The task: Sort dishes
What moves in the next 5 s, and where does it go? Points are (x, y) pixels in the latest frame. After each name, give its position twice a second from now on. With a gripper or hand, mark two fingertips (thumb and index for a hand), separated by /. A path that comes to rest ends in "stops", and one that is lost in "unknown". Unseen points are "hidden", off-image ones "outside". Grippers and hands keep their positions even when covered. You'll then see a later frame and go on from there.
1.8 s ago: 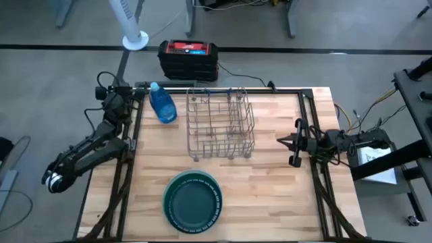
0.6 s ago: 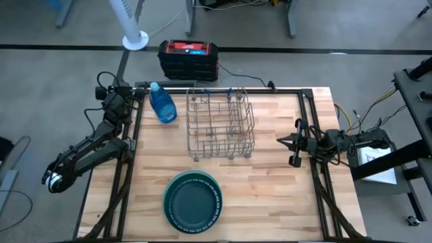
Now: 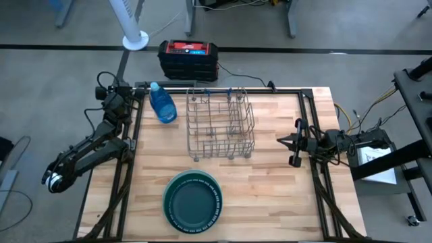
robot's left gripper: (117, 78)/(122, 79) (117, 78)/(122, 79) (117, 78)/(122, 79) (117, 78)/(122, 79) (120, 77)/(124, 76) (142, 71)/(146, 73) (169, 89)/(171, 93) (183, 106)/(185, 111) (194, 133)/(195, 138) (201, 133)/(202, 138) (199, 146)/(199, 152)
robot's right gripper: (277, 140)/(277, 140) (277, 140)/(277, 140) (277, 140)/(277, 139) (277, 140)/(277, 140) (277, 140)/(277, 140) (277, 140)/(277, 140) (277, 140)/(277, 140) (274, 151)/(274, 151) (274, 150)/(274, 150) (283, 133)/(283, 133) (287, 131)/(287, 131)

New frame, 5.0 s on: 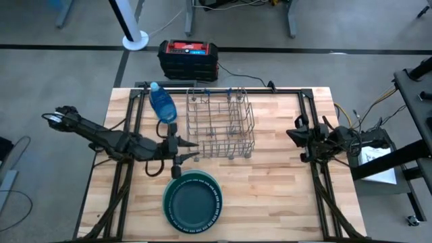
dark teal plate: (193, 205) (193, 205) (193, 205) (193, 205) (193, 205) (193, 205) (193, 205) (193, 205) (194, 204) (199, 208) (209, 206)
robot's left gripper: (199, 146)/(199, 152) (188, 147)/(189, 152) (173, 180)/(173, 185) (171, 203)/(170, 208) (169, 207)/(169, 212) (170, 207)/(170, 212) (171, 207)/(170, 212) (170, 207)/(170, 212) (170, 205)/(170, 210) (168, 203)/(169, 208) (173, 196)/(173, 201)
robot's right gripper: (287, 131)/(287, 131) (274, 130)/(274, 130) (250, 149)/(250, 149) (247, 180)/(248, 180) (232, 197)/(232, 197) (219, 192)/(219, 191) (211, 193)/(214, 186) (210, 191)/(213, 185) (208, 187)/(210, 184) (206, 185)/(206, 185) (209, 176)/(209, 176)

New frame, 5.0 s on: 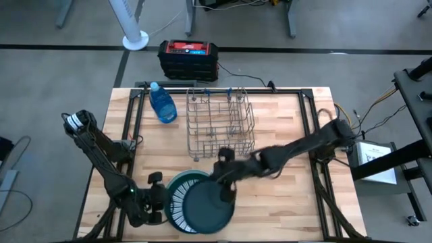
dark teal plate: (209, 206) (215, 165) (217, 150) (220, 136) (220, 124) (221, 112) (214, 96) (202, 85) (202, 89) (204, 90) (205, 92)
robot's left gripper: (173, 196)/(173, 201) (176, 190)/(176, 195) (178, 181)/(178, 186) (174, 168)/(176, 172) (177, 180)/(178, 185) (175, 176)/(176, 181) (171, 162)/(173, 166) (170, 161)/(172, 165) (169, 162)/(171, 167) (174, 168)/(176, 172) (179, 171)/(181, 175)
robot's right gripper: (209, 176)/(209, 176) (221, 138)/(221, 138) (218, 124)/(218, 124) (226, 110)/(226, 110) (242, 106)/(242, 106) (240, 98)/(240, 98) (231, 77)/(231, 77) (208, 68)/(208, 68) (206, 74)/(206, 74) stops

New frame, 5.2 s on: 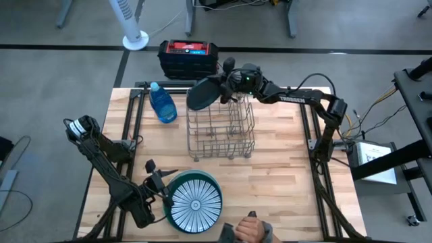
human hand: (239, 236)/(242, 220) (239, 237)/(240, 223) (240, 238)/(240, 225) (242, 239)/(241, 227) (242, 239)/(242, 227) (241, 241)/(243, 232) (242, 241)/(244, 232) (242, 241)/(245, 233) (242, 241)/(245, 233) (242, 242)/(246, 234) (244, 242)/(249, 236)
robot's right gripper: (208, 77)/(208, 77) (206, 77)/(206, 77) (208, 76)/(208, 76) (209, 76)/(209, 76) (210, 77)/(210, 77) (208, 81)/(208, 81) (209, 84)/(209, 84) (210, 85)/(210, 85) (210, 86)/(210, 85) (210, 91)/(211, 85) (213, 90)/(214, 83)

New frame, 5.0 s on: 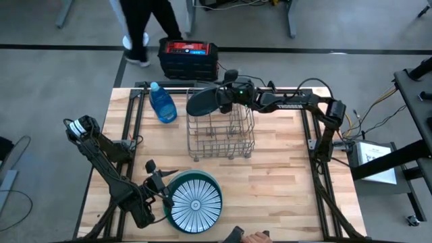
dark teal plate: (205, 101) (205, 101) (206, 100) (210, 98) (212, 97) (214, 97) (216, 97) (217, 100) (217, 112) (218, 124) (218, 124)
human hand: (244, 242)/(249, 236) (246, 242)/(252, 236) (248, 242)/(254, 236) (249, 242)/(256, 237) (251, 242)/(257, 239) (253, 242)/(259, 240) (254, 242)/(260, 240) (254, 242)/(261, 240) outside outside outside
robot's right gripper: (213, 90)/(214, 83) (215, 89)/(216, 83) (217, 88)/(218, 82) (219, 82)/(219, 82) (217, 83)/(217, 80) (212, 84)/(213, 80) (214, 86)/(214, 81) (213, 86)/(213, 77) (212, 83)/(213, 70) (223, 108)/(220, 95) (226, 106)/(229, 96)

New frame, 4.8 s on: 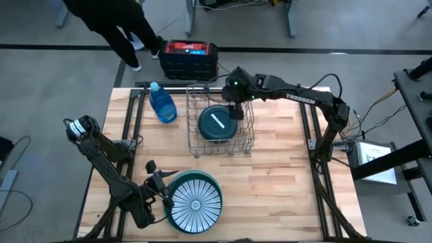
dark teal plate: (218, 124) (218, 124) (217, 124) (217, 125) (216, 129) (219, 133) (219, 134) (219, 134) (217, 135) (218, 135) (220, 136)
robot's left gripper: (179, 172)/(181, 177) (179, 172)/(181, 177) (179, 172)/(181, 176) (179, 172)/(181, 176) (179, 172)/(181, 176) (179, 172)/(181, 176) (179, 172)/(181, 176) (179, 172)/(181, 176) (179, 171)/(181, 175) (180, 151)/(183, 156) (174, 140)/(176, 144)
robot's right gripper: (226, 106)/(226, 94) (224, 102)/(225, 93) (219, 108)/(219, 98) (219, 112)/(219, 103) (220, 114)/(220, 106) (219, 114)/(217, 106) (218, 118)/(217, 109) (220, 120)/(219, 111) (219, 120)/(217, 111) (227, 109)/(227, 100) (236, 115)/(237, 106)

